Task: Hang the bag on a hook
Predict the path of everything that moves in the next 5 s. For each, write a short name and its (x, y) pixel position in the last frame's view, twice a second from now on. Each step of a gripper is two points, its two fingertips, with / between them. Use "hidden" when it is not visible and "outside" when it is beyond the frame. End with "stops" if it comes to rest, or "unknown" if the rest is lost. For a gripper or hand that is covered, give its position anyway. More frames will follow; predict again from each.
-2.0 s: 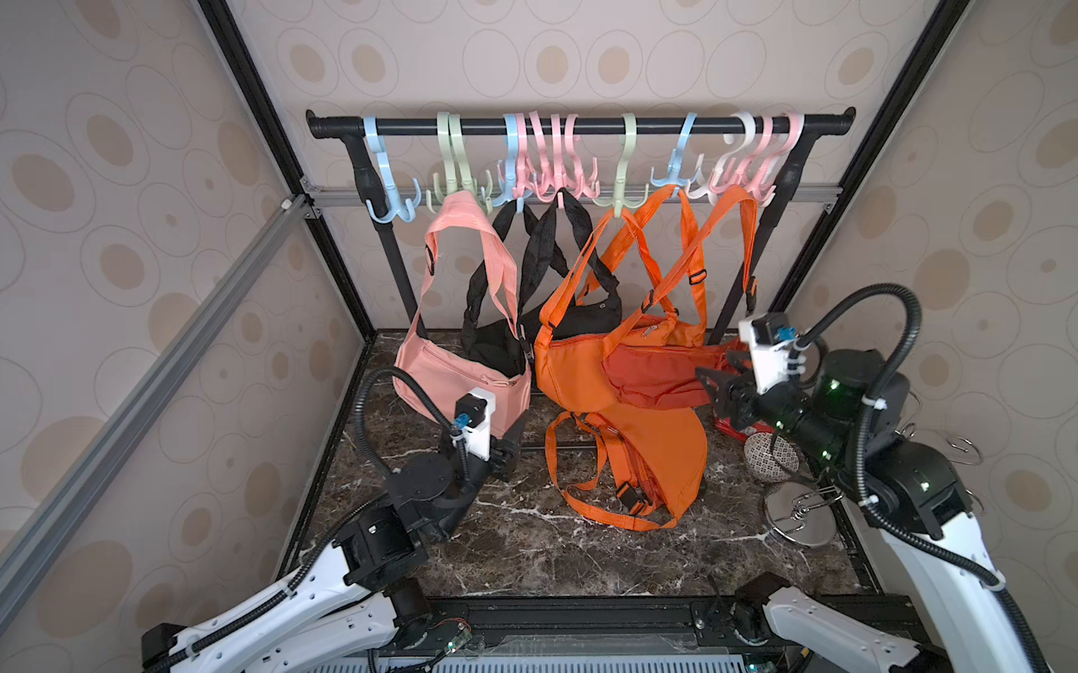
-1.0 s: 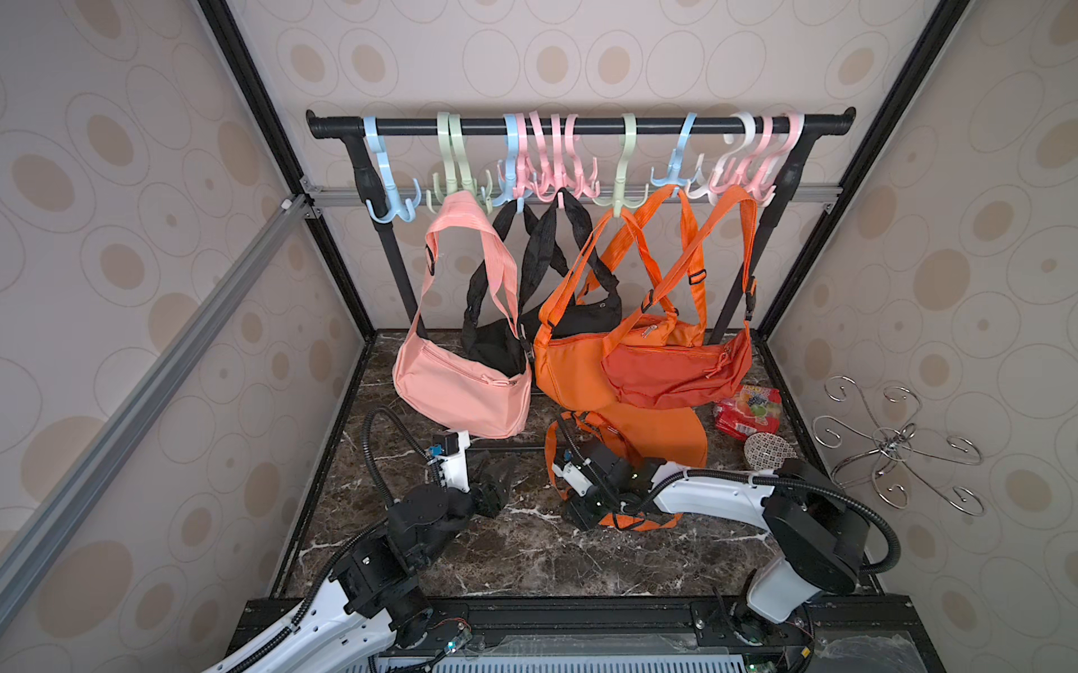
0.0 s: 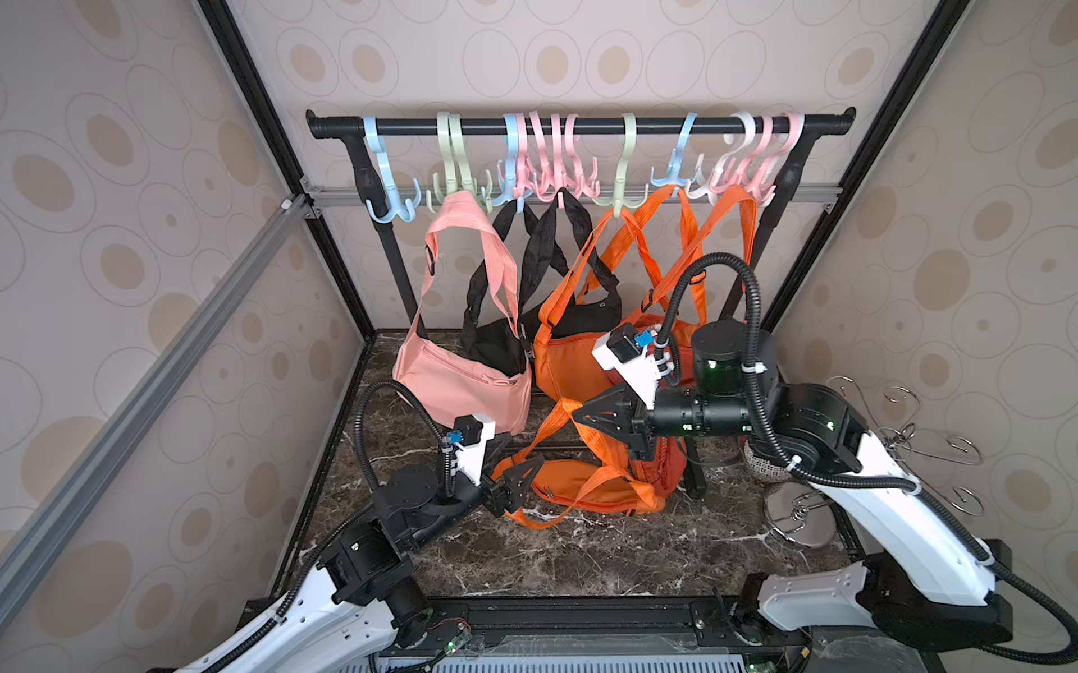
bright orange sling bag: (593, 480) (573, 498) (598, 476) (606, 481) (605, 485) (603, 510) (592, 520) (590, 503) (586, 498) (573, 495) (574, 503)
robot's left gripper: (512, 440)/(541, 457) (488, 438)/(529, 465) (507, 457)/(547, 495) (511, 447)/(555, 483) (527, 433)/(570, 468) (536, 410)/(582, 441) (539, 390)/(589, 421) (544, 363)/(591, 389) (529, 367)/(574, 389) (525, 359)/(568, 380) (523, 356)/(567, 377)
robot's right gripper: (574, 416)/(574, 415) (583, 420)/(583, 420) (596, 386)/(596, 386) (597, 381)/(597, 381) (600, 389)/(601, 388) (601, 432)/(601, 432) (593, 476)/(593, 475) (587, 484)/(599, 435) (582, 430)/(584, 427) (569, 434)/(591, 407) (562, 469)/(583, 432)

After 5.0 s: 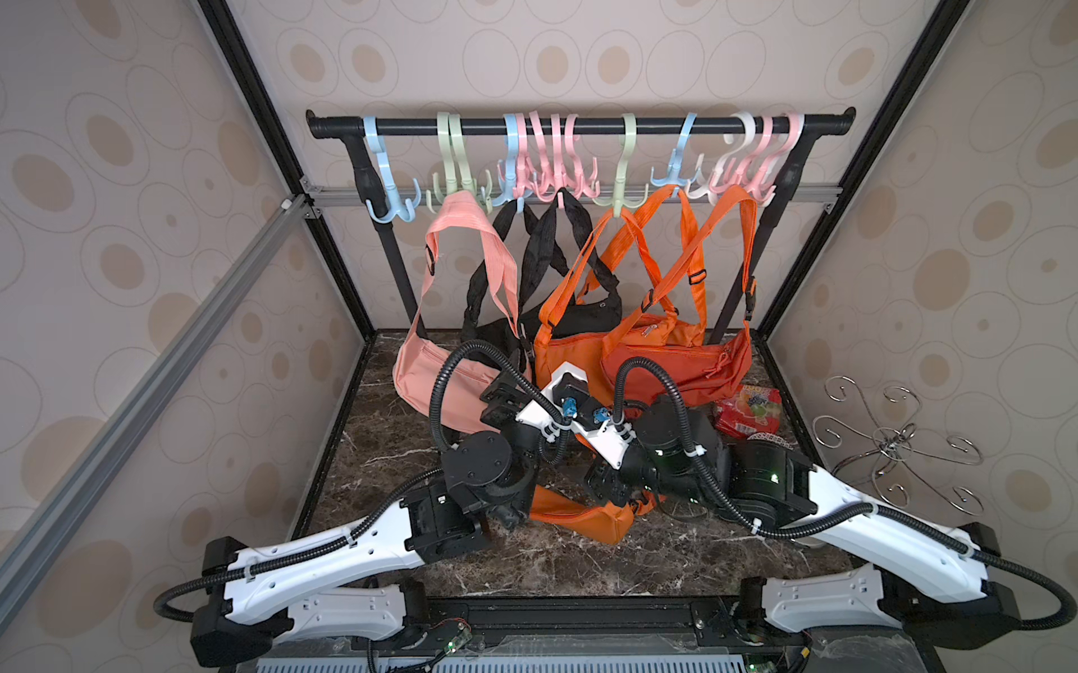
bright orange sling bag: (574, 503) (590, 483) (585, 465) (589, 450) (610, 399) (628, 350) (620, 350) (611, 350) (610, 347) (610, 355) (591, 367)
robot's left gripper: (523, 356)/(567, 377) (520, 358)/(563, 378) (527, 364)/(527, 364) (544, 352)/(544, 352) (543, 275)/(543, 275) (609, 221)/(609, 221) (544, 210)/(545, 210) (571, 223)/(571, 223) (578, 227)/(578, 227) (581, 243)/(581, 243) (544, 254)/(544, 254)
robot's right gripper: (562, 469)/(583, 432) (622, 403)/(622, 402) (636, 398)/(646, 390) (603, 362)/(605, 360) (602, 279)/(602, 279) (650, 197)/(650, 197) (620, 213)/(620, 213) (642, 195)/(643, 194) (639, 201)/(639, 201) (624, 227)/(624, 227) (606, 256)/(606, 256)

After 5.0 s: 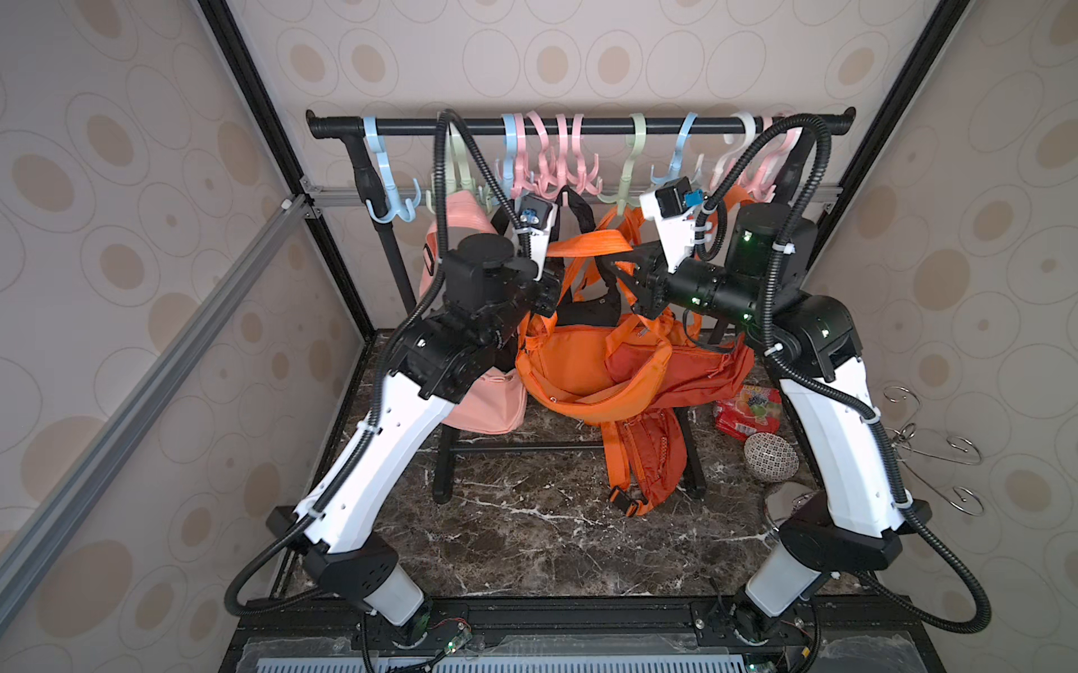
bright orange sling bag: (591, 367) (501, 402) (463, 396) (451, 380) (419, 380) (424, 375) (428, 375) (431, 369) (430, 367) (424, 360) (420, 355)
robot's left gripper: (544, 254)/(544, 254) (451, 258)/(451, 258) (386, 211)/(386, 211) (349, 193)/(349, 193) (331, 181)/(331, 181) (342, 168)/(342, 168) (352, 195)/(358, 195) (345, 233)/(390, 232) (327, 244)/(387, 241) (349, 337)/(409, 331) (377, 409)/(431, 399)
robot's right gripper: (606, 256)/(606, 256) (515, 307)/(519, 299) (502, 378)/(515, 352) (542, 418)/(554, 396) (541, 423)/(552, 407) (541, 425)/(552, 412) (545, 428)/(555, 417) (554, 425)/(563, 415) (554, 426)/(563, 416) (566, 432)/(589, 414) (608, 485)/(630, 479)

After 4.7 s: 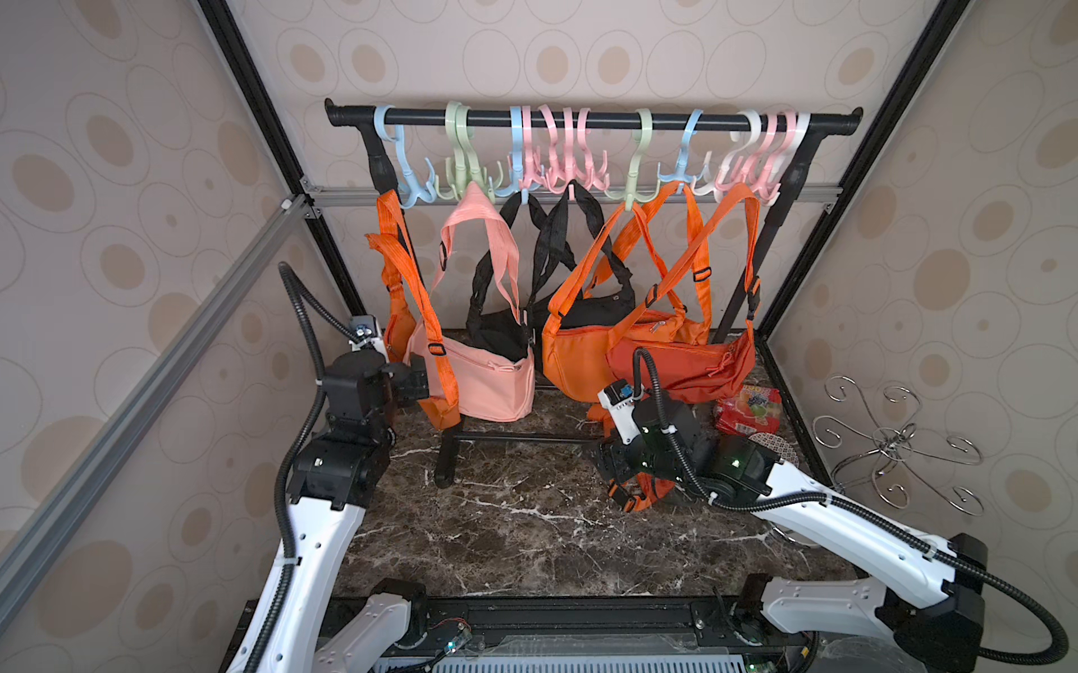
dark orange sling bag: (640, 451) (630, 444) (620, 437) (608, 468) (640, 513) (639, 527) (638, 526) (643, 493) (648, 465) (646, 445) (627, 450)
robot's left gripper: (353, 368)/(410, 356) (383, 415)/(436, 410) (413, 422)/(461, 429) (460, 431)/(497, 446) (550, 428)/(585, 467) (555, 394)/(594, 430) (586, 395)/(623, 431) (605, 402)/(613, 409) (587, 389)/(588, 389) (572, 379)/(577, 382) (560, 371)/(560, 371)
robot's right gripper: (584, 446)/(610, 432) (606, 497)/(624, 493) (585, 505)/(588, 504) (577, 458)/(578, 455) (581, 448)/(582, 445) (594, 473)/(593, 469) (623, 479)/(622, 475) (653, 452)/(654, 448) (687, 408)/(691, 405) (709, 387)/(713, 385) (700, 383)/(705, 380)

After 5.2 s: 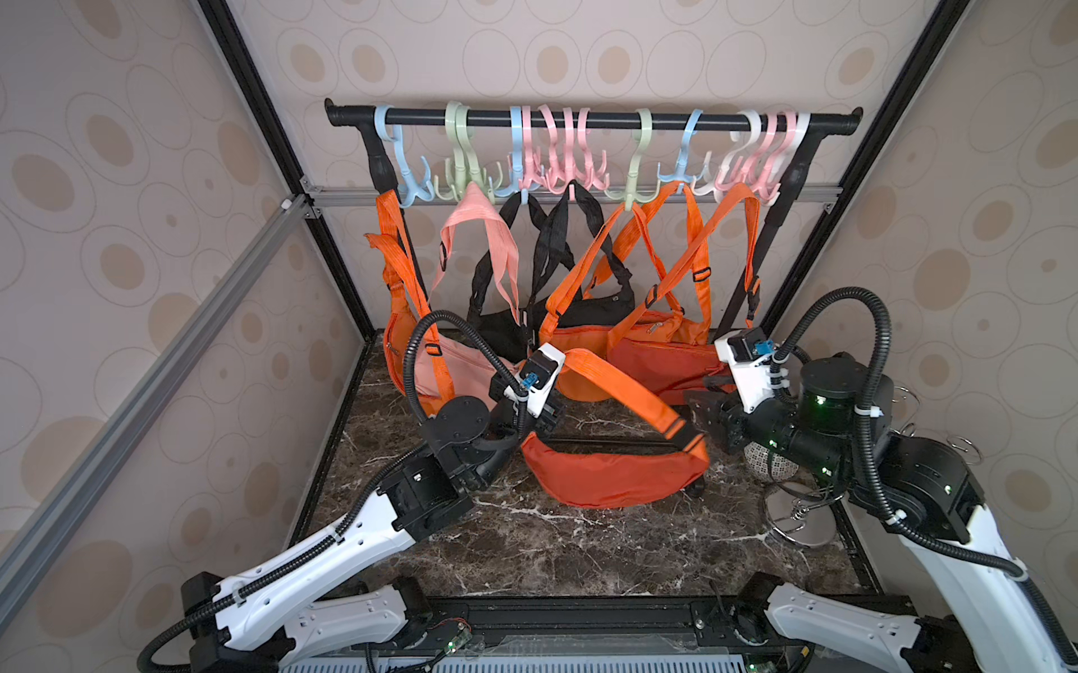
dark orange sling bag: (613, 461) (619, 424) (624, 387) (630, 350) (623, 343) (618, 336) (615, 332) (617, 336) stops
robot's left gripper: (562, 358)/(562, 359) (570, 327)/(570, 327) (611, 271)/(611, 271) (654, 207)/(654, 208) (633, 194)/(634, 194) (600, 177)/(600, 177) (614, 195)/(614, 196) (595, 212)/(633, 230) (545, 267)/(602, 296) (471, 419)/(519, 429) (393, 453)/(437, 440)
robot's right gripper: (684, 392)/(701, 381) (675, 399)/(692, 386) (728, 388)/(749, 380) (710, 396)/(727, 388) (710, 403)/(724, 396) (705, 406)/(716, 400) (698, 406)/(708, 401) (702, 408)/(712, 403) (693, 401)/(728, 388) (733, 443)/(771, 449) (715, 445)/(757, 452)

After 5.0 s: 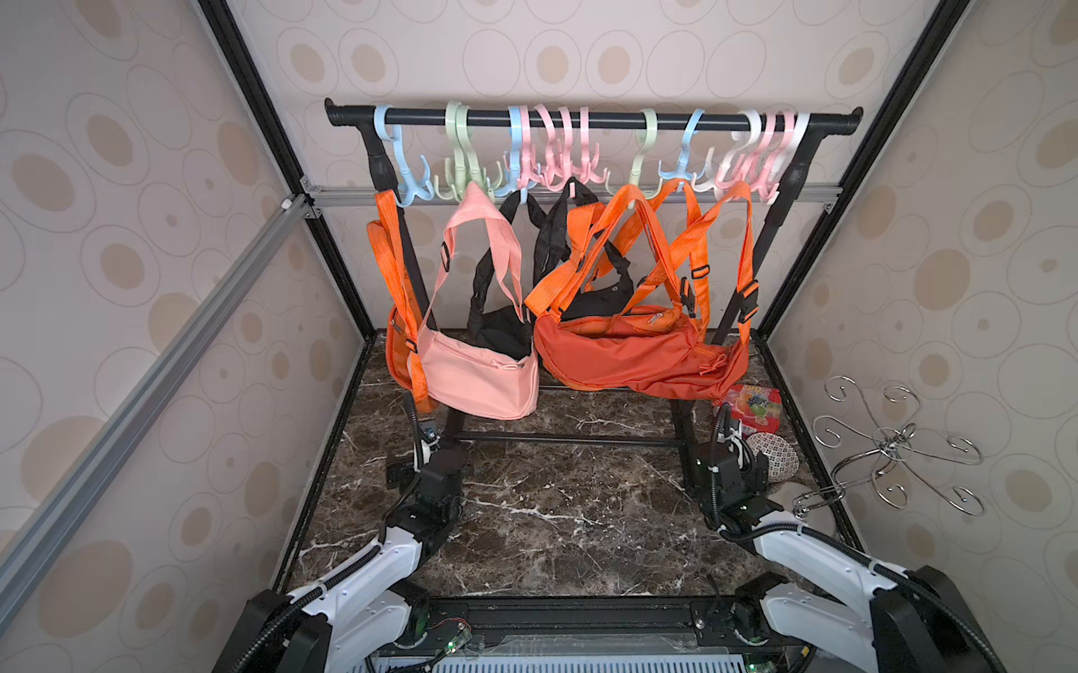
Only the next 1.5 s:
robot's left gripper: (393, 453)/(437, 440) (377, 455)/(420, 436) (405, 440)/(448, 433) (404, 418)/(445, 412)
robot's right gripper: (715, 445)/(757, 452) (700, 427)/(744, 433) (693, 420)/(736, 424) (690, 415)/(731, 418)

